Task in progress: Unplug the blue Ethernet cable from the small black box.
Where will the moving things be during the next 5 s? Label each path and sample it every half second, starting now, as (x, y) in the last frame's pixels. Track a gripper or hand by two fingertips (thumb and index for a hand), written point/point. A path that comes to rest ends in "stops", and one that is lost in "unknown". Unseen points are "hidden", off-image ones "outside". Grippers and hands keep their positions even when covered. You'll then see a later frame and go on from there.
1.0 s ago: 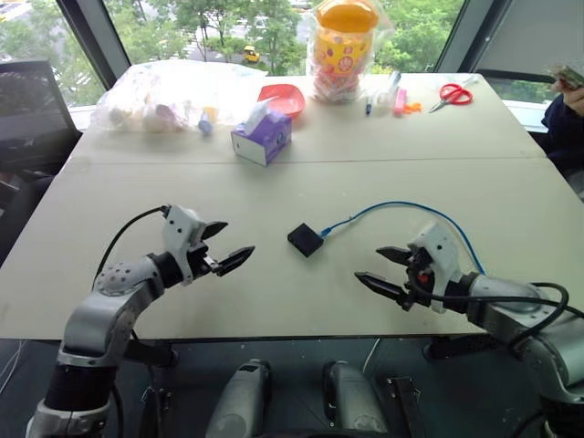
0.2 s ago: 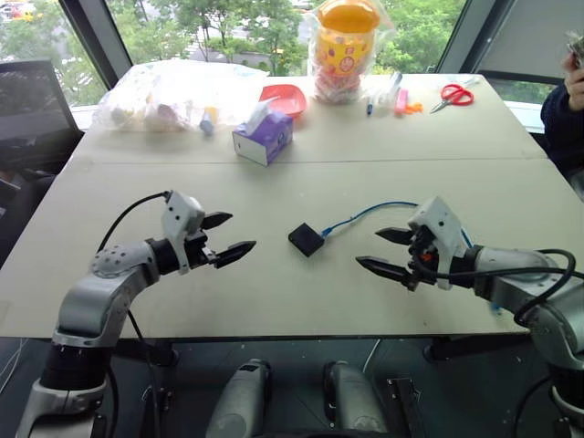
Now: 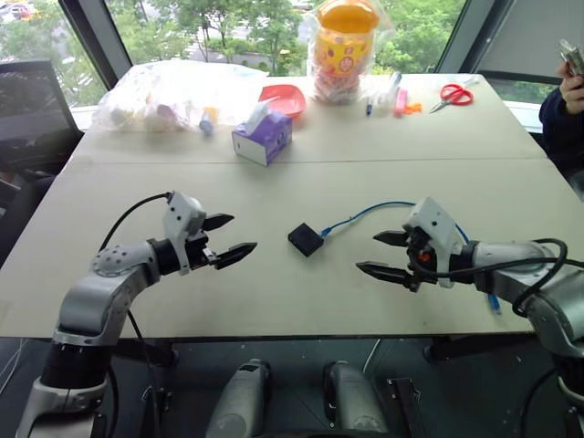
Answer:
small black box: (306, 240) (299, 239) (292, 239) (284, 241) (285, 203) (277, 203) (275, 206) (275, 207) (275, 213) (272, 221) (272, 224)
blue Ethernet cable: (426, 224) (419, 221) (413, 220) (407, 225) (410, 214) (404, 213) (402, 219) (402, 226) (402, 229) stops
smartphone: (573, 58) (557, 70) (545, 74) (524, 83) (539, 80) (541, 83) (542, 84) (541, 85) stops
left gripper: (235, 216)/(257, 243) (231, 217)/(254, 245) (222, 219)/(246, 246) (217, 215)/(240, 241) (249, 201)/(266, 222) (268, 200)/(281, 221) (275, 204)/(281, 216) (275, 205)/(282, 216) (275, 211)/(281, 223) (273, 218)/(279, 232) (273, 221)/(278, 235)
right gripper: (372, 237)/(355, 265) (346, 212)/(344, 242) (320, 219)/(320, 237) (309, 233)/(311, 238) (318, 196)/(318, 203) (311, 194)/(311, 202) (305, 196)/(301, 214) (301, 196)/(291, 228) (298, 207)/(291, 234) (296, 219)/(295, 235) (294, 224)/(294, 236)
human hand: (572, 62)/(559, 71) (564, 57)/(538, 66) (547, 65)/(526, 71) (524, 71)/(505, 80) (547, 59)/(515, 76) (552, 62)/(518, 79) (550, 67)/(522, 83) (546, 72)/(525, 86) (537, 75)/(523, 90) stops

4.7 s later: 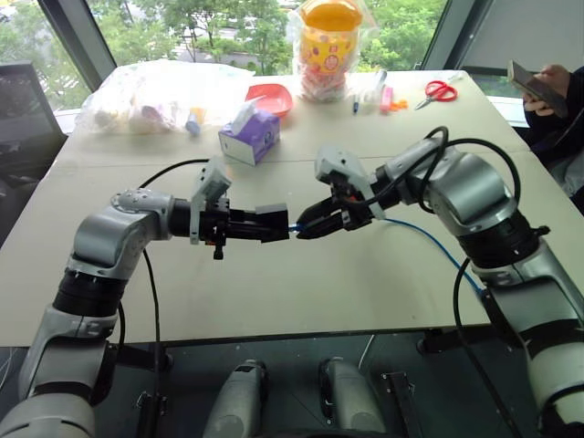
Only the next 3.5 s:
small black box: (272, 223) (272, 225) (271, 226) (261, 233) (262, 226) (275, 207) (280, 202) (282, 202)
blue Ethernet cable: (401, 234) (401, 234) (401, 235) (417, 232) (428, 226) (431, 221) stops
left gripper: (273, 220)/(278, 234) (273, 221)/(278, 235) (273, 223)/(278, 236) (264, 229)/(267, 242) (264, 223)/(267, 234) (275, 203)/(281, 213) (270, 200)/(282, 216) (259, 202)/(278, 226)
right gripper: (296, 223)/(296, 236) (293, 225)/(293, 236) (289, 227)/(289, 235) (312, 226)/(312, 233) (331, 215)/(331, 221) (351, 197)/(341, 209) (368, 195)/(342, 217) (367, 202)/(340, 224)

